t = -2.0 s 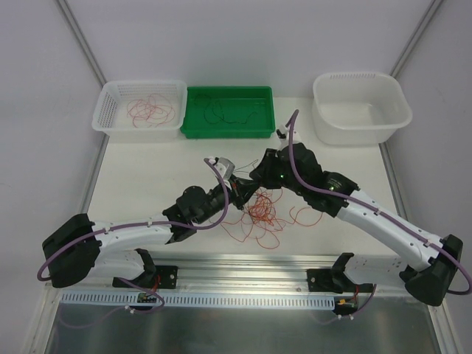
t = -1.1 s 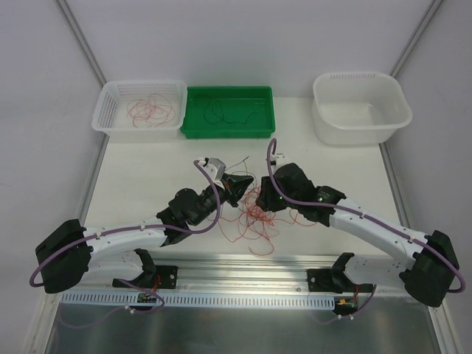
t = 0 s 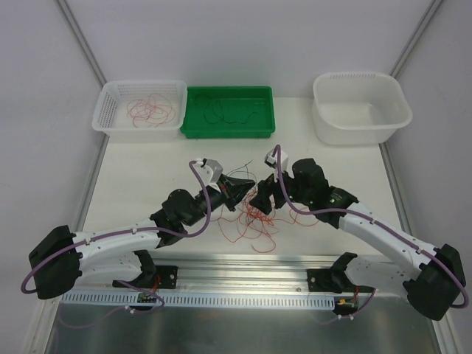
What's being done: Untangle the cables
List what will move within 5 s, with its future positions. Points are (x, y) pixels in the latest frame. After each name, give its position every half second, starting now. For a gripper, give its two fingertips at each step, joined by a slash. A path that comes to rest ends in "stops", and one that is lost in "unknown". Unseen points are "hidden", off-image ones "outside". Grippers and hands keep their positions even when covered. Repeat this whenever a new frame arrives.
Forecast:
thin black cable: (238, 191) (236, 187) (226, 184) (227, 190) (224, 190) (224, 190) (223, 184) (216, 138) (223, 112) (224, 114) (224, 117)
robot's left gripper: (254, 181)/(254, 181) (250, 171)/(251, 171) (213, 145)/(214, 145) (215, 178)/(216, 178) (215, 191)/(225, 195) (214, 188)/(226, 193) (219, 191)/(219, 191) (215, 117)/(215, 117) (222, 93)/(227, 95) (208, 112)/(231, 120) (229, 171)/(247, 188)
robot's right gripper: (250, 202)/(262, 189) (253, 202)/(253, 202) (273, 209)/(273, 209) (282, 207)/(299, 200) (282, 208)/(302, 199) (282, 210)/(302, 202) (283, 209)/(304, 201) (285, 211)/(308, 201) (287, 214)/(310, 204) (287, 214)/(310, 206) (279, 216)/(302, 209)

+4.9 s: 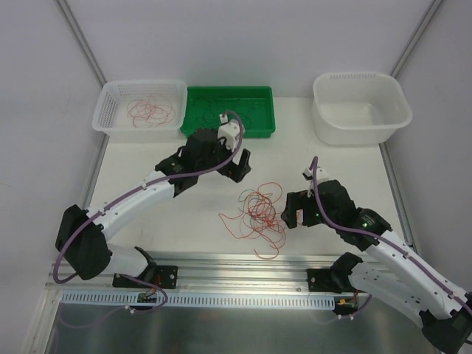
tangled red cable: (260, 217) (260, 217) (260, 217) (261, 216) (282, 212) (297, 205) (282, 205) (282, 205) (280, 205) (318, 198) (315, 197)
thin black cable: (254, 208) (254, 208) (254, 208) (251, 201) (238, 185) (219, 179) (209, 184) (208, 184) (205, 184) (219, 171) (209, 177)
robot's left gripper: (229, 153)/(250, 167) (234, 185)/(244, 199) (246, 194)/(246, 195) (242, 185)/(242, 185) (200, 164)/(200, 164) (151, 165)/(152, 165) (156, 160)/(157, 160) (157, 160)/(157, 160) (154, 162)/(154, 162) (132, 160)/(133, 160) (107, 166)/(108, 166)
robot's right gripper: (282, 215)/(305, 209) (276, 221)/(298, 214) (265, 217)/(288, 213) (250, 215)/(271, 213) (292, 209)/(292, 209) (307, 190)/(311, 191) (284, 193)/(306, 192) (248, 209)/(265, 204) (252, 208)/(255, 207) (309, 188)/(309, 188) (336, 177)/(336, 177)

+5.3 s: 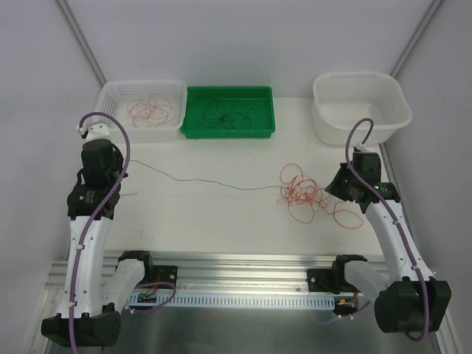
tangled red cable: (311, 196) (302, 200) (294, 203) (294, 204) (294, 204) (293, 204) (292, 210) (285, 213) (281, 213) stops
thin black cable: (203, 181) (206, 197) (209, 214) (209, 214) (209, 214) (209, 215) (205, 221) (204, 223) (203, 224) (203, 225) (206, 227)
robot's left gripper: (110, 165)/(111, 165) (143, 188)/(166, 186) (210, 189)/(226, 200) (246, 185)/(254, 197) (261, 189)/(265, 198) (266, 201)/(266, 201) (258, 203)/(258, 204) (255, 203)/(255, 203) (255, 201)/(255, 202) (252, 202)/(252, 202) (256, 204)/(257, 205)
robot's right gripper: (327, 189)/(328, 190) (295, 201)/(314, 203) (291, 202)/(311, 202) (287, 203)/(307, 202) (288, 203)/(308, 202) (288, 204)/(307, 203) (281, 200)/(295, 200) (275, 202)/(282, 202) (271, 204)/(275, 204) (279, 202)/(284, 202) (279, 212)/(281, 212)

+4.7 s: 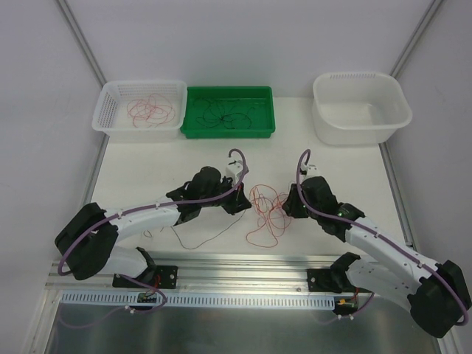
tangled red cable: (279, 212) (280, 214) (280, 214) (280, 214) (287, 212) (291, 212) (291, 212) (288, 213) stops
thin black cable: (204, 226) (208, 228) (209, 228) (209, 228) (222, 221) (230, 218) (232, 218) (231, 218) (231, 215) stops
robot's left gripper: (252, 204)/(252, 205) (258, 205)/(258, 205) (259, 205)/(259, 205) (257, 204)/(257, 204) (250, 189)/(266, 205) (273, 206)/(286, 224) (285, 208)/(285, 208) (281, 207)/(284, 211) (257, 202)/(271, 227) (233, 212)/(248, 228) (248, 213)/(249, 213)
robot's right gripper: (283, 206)/(287, 206) (276, 210)/(278, 209) (273, 205)/(276, 205) (277, 205)/(277, 205) (291, 192)/(291, 192) (288, 199)/(288, 199) (287, 202)/(287, 202) (295, 209)/(295, 209) (286, 195)/(286, 195) (281, 192)/(281, 192) (282, 196)/(282, 196)

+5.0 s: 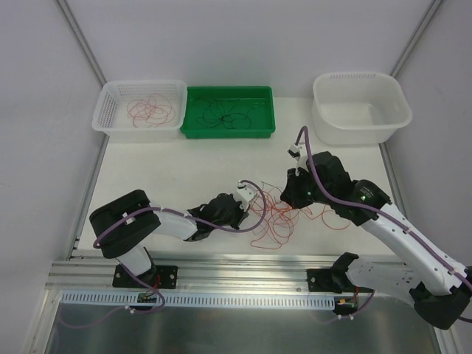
tangled red cable: (285, 213) (281, 210) (277, 210) (275, 214) (273, 215) (283, 208) (297, 207) stops
thin black cable: (231, 212) (222, 193) (208, 196) (200, 201) (196, 203) (181, 197) (169, 193) (196, 129) (230, 73) (228, 74) (219, 97)
robot's left gripper: (248, 213)/(249, 213) (224, 176)/(224, 177) (210, 184)/(211, 184) (206, 189)/(207, 190) (203, 191)/(203, 191) (186, 193)/(187, 193) (169, 192)/(169, 192) (191, 119)/(191, 119) (227, 48)/(227, 48) (229, 42)/(229, 43) (216, 82)/(216, 82)
robot's right gripper: (282, 197)/(282, 197) (274, 200)/(279, 198) (257, 194)/(271, 190) (240, 202)/(251, 199) (241, 204)/(241, 204) (263, 193)/(263, 193) (299, 189)/(299, 189) (278, 209)/(289, 209) (274, 209)/(293, 205) (280, 213)/(299, 207) (279, 214)/(299, 209)

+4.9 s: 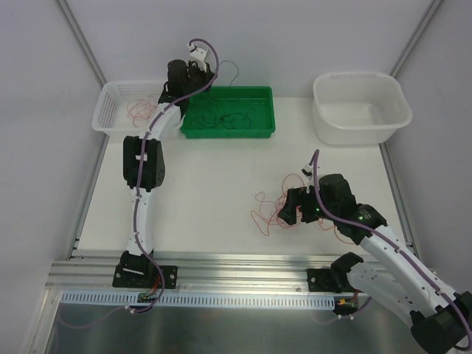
thin black cable: (218, 96) (220, 107) (221, 116) stops
robot's left gripper: (217, 75)/(217, 75) (214, 99)/(219, 101) (204, 95)/(226, 97) (186, 134)/(207, 122) (188, 140)/(201, 125) (196, 128)/(199, 124) (211, 117)/(213, 116) (201, 121)/(219, 112) (206, 114)/(232, 112) (211, 196)/(235, 200) (232, 199)/(254, 203)
robot's right gripper: (279, 214)/(299, 209) (279, 215)/(299, 209) (281, 215)/(301, 210) (281, 214)/(301, 209) (283, 218)/(303, 213) (285, 219)/(305, 213) (285, 219)/(305, 213) (285, 219)/(306, 213) (297, 211)/(320, 211) (287, 210)/(305, 212) (283, 210)/(302, 210)

